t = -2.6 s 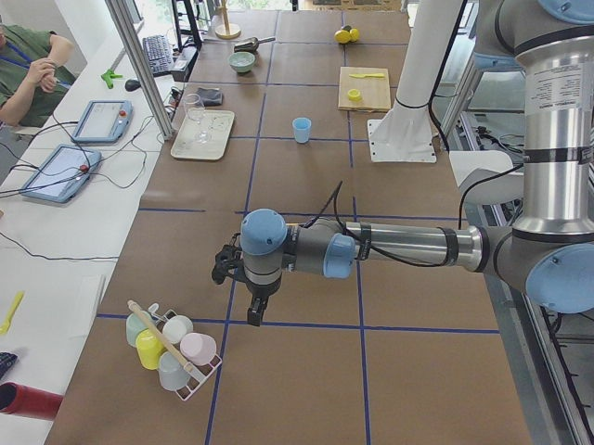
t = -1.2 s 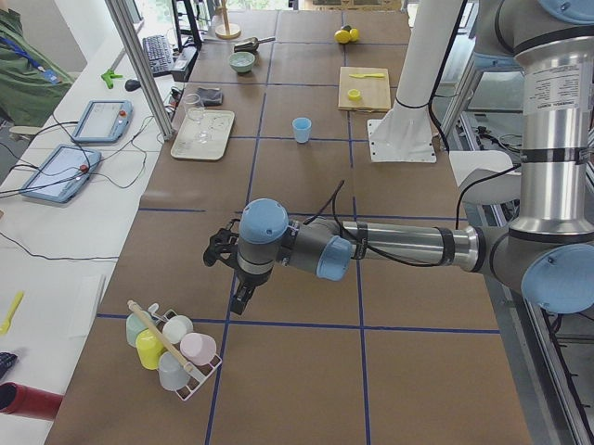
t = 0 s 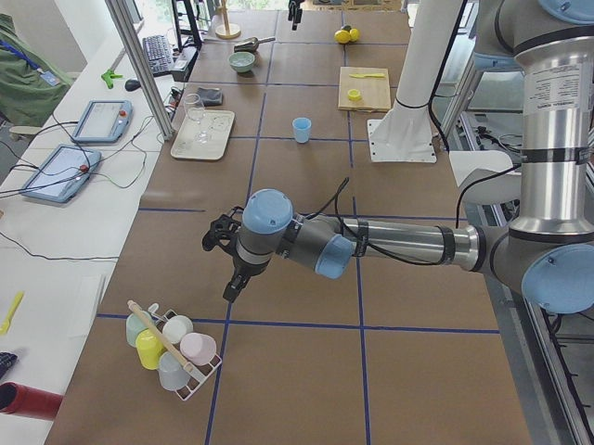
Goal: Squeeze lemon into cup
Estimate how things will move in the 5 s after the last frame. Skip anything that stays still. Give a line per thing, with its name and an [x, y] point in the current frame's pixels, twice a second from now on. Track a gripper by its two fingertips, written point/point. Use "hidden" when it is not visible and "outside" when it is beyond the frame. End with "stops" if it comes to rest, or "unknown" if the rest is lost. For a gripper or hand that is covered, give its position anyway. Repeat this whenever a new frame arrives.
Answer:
yellow lemon slice: [354, 94] [354, 94] [354, 94] [354, 94] [354, 94] [354, 94] [353, 93] [352, 92] [352, 92] [350, 88] [343, 88]
robot's right gripper: [293, 31]/[289, 22] [314, 58]/[313, 48] [337, 78]/[336, 68] [349, 91]/[347, 81] [351, 97]/[349, 86] [353, 98]/[351, 88] [355, 99]/[352, 90] [354, 99]/[352, 92] [353, 98]/[352, 92] [352, 95]/[351, 91] [347, 93]/[346, 90]

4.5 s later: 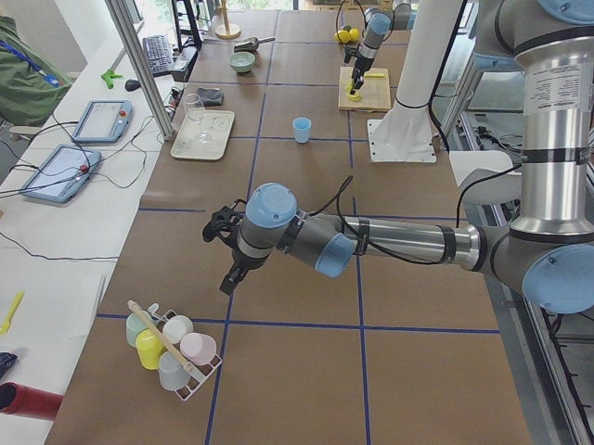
yellow lemon slice: [350, 88] [343, 88] [335, 87] [317, 92] [307, 99] [301, 107] [299, 110] [298, 112] hidden hidden hidden
robot's right gripper: [352, 95]/[351, 91] [347, 93]/[346, 90] [337, 95]/[337, 91] [317, 101]/[318, 97] [308, 107]/[309, 103] [303, 116]/[304, 112] [301, 119]/[301, 115] [300, 121]/[301, 115] [300, 122]/[301, 114] [301, 123]/[302, 109] [290, 113]/[290, 99]

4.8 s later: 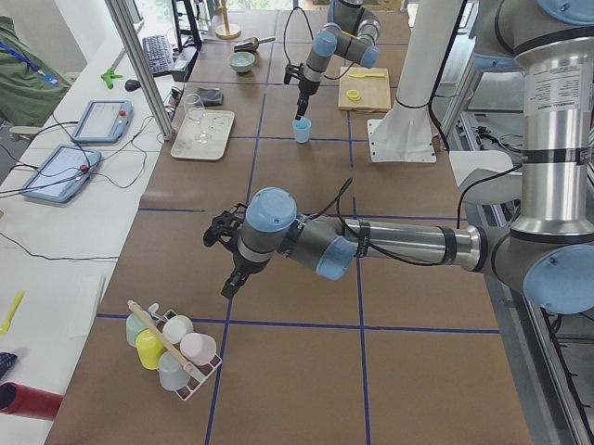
robot's left gripper: [230, 292]/[251, 266] [227, 289]/[247, 262] [222, 258]/[237, 232] [201, 220]/[221, 197] [205, 206]/[225, 183] [229, 209]/[240, 187] [248, 221]/[252, 206] [256, 230]/[259, 216] [260, 232]/[263, 219] [261, 235]/[264, 222] [261, 234]/[263, 224]
robot's right gripper: [297, 120]/[299, 106] [274, 95]/[273, 82] [260, 53]/[256, 42] [268, 21]/[262, 12] [284, 13]/[281, 5] stops

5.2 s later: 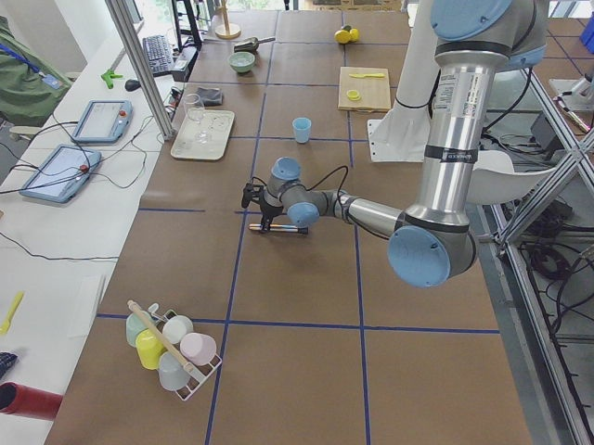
metal muddler with black tip: [278, 228] [268, 201] [257, 173] [253, 145] [272, 116] [280, 104] [288, 95] [291, 102] [294, 109] [294, 105] [290, 88]
robot's left gripper: [262, 232]/[263, 226] [260, 222]/[262, 216] [242, 180]/[246, 175] [232, 131]/[237, 127] [257, 102]/[263, 98] [276, 84]/[282, 80] [278, 81]/[284, 78] [283, 86]/[289, 83] [285, 98]/[290, 95] [289, 97]/[294, 94] [286, 75]/[292, 71]

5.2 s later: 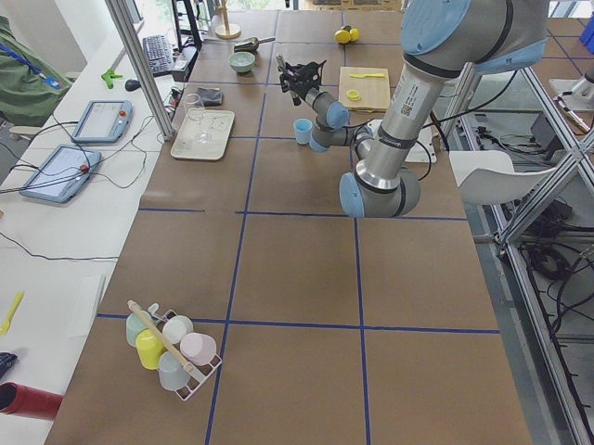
metal muddler with black tip: [289, 81] [276, 74] [267, 94] [261, 131] [263, 172] [265, 210] [268, 221] [271, 230] [275, 231] stops
robot's left gripper: [280, 69]/[286, 65] [265, 58]/[270, 54] [251, 78]/[256, 75] [241, 128]/[245, 124] [244, 177]/[246, 171] [246, 217]/[248, 211] [245, 234]/[246, 228] [254, 235]/[255, 229] [258, 236]/[260, 230] [259, 236]/[264, 219] [235, 247]/[248, 229]

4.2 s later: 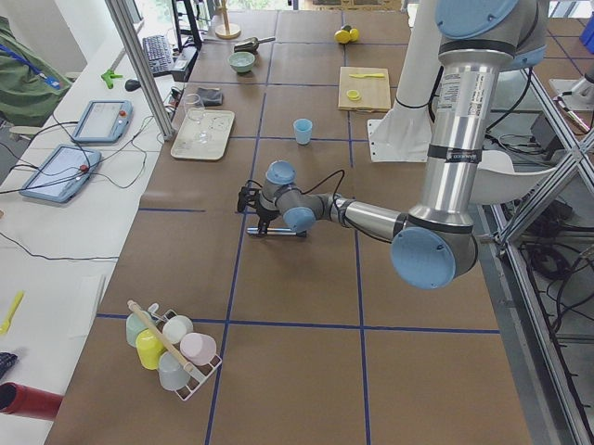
robot's left gripper: [259, 236]/[261, 228] [254, 238]/[262, 219] [218, 262]/[234, 242] [224, 296]/[236, 268] [243, 316]/[253, 284] [250, 319]/[262, 288] stops

